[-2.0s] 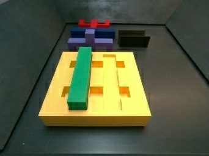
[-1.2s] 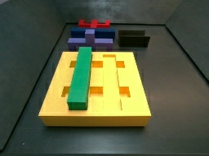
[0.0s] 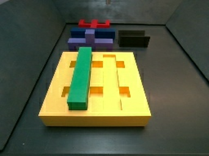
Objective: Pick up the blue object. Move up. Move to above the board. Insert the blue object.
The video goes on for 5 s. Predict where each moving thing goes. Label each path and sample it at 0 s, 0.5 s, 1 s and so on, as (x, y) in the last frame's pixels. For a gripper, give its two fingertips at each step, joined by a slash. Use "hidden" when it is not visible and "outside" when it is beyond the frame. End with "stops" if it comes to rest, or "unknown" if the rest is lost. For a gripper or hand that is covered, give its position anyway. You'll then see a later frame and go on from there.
robot gripper: (108, 4)/(92, 0) (105, 11)/(93, 3) (104, 19)/(95, 11) (102, 23)/(96, 15) (103, 31)/(99, 22) (101, 34)/(101, 26) (101, 37)/(101, 29) (100, 39)/(100, 31) (100, 38)/(100, 30) (101, 37)/(101, 30) (102, 36)/(102, 30)

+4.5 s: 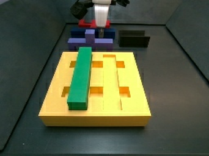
blue rectangular bar: (93, 34) (93, 33) (94, 32) (94, 30) (94, 20) (92, 1) hidden hidden hidden hidden hidden
robot gripper: (101, 37)/(101, 30) (102, 36)/(102, 30) (102, 35)/(102, 30) (102, 32)/(102, 29) (102, 22)/(102, 19) (102, 2)/(102, 0) outside outside outside outside outside

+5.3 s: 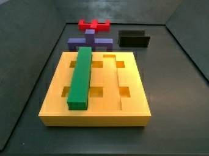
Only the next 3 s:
blue rectangular bar: hidden (96, 2) (103, 25) (110, 48) (113, 67) (112, 75) (111, 77)
robot gripper: outside outside outside outside (120, 53)/(102, 53) (119, 61)/(102, 61) (118, 63)/(101, 63)

